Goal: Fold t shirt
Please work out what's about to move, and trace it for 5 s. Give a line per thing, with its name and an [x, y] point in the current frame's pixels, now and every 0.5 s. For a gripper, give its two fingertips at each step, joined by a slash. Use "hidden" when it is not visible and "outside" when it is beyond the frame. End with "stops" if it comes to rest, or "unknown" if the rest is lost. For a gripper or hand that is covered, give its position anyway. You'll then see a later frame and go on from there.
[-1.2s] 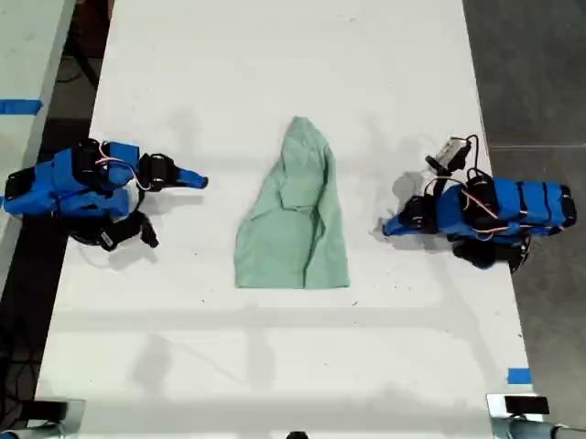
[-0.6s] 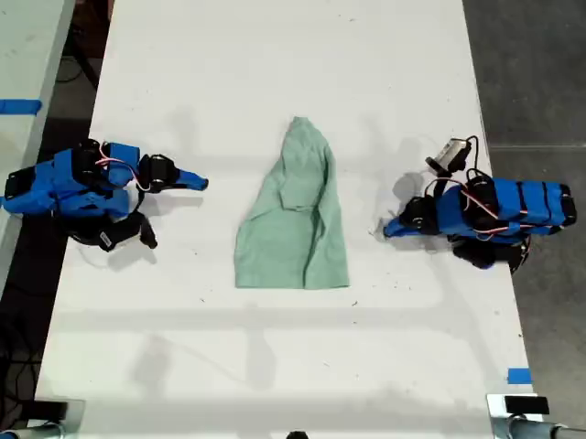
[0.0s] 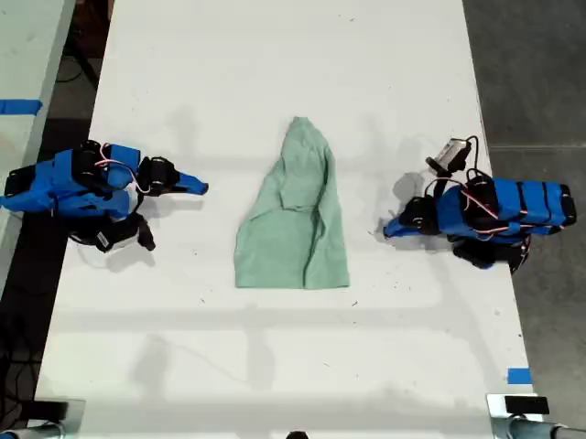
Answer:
green t-shirt: [296, 219] [296, 219] [296, 219] [296, 219] [294, 220] [298, 222] [311, 225] stops
robot's left gripper: [208, 190]/[208, 190] [208, 191]/[208, 191] [206, 192]/[206, 192] [214, 215]/[218, 214] [244, 248]/[256, 249] [266, 244]/[266, 244] [321, 247]/[323, 247] [308, 218]/[308, 218] [210, 176]/[210, 175] [213, 191]/[213, 191] [212, 189]/[213, 189]

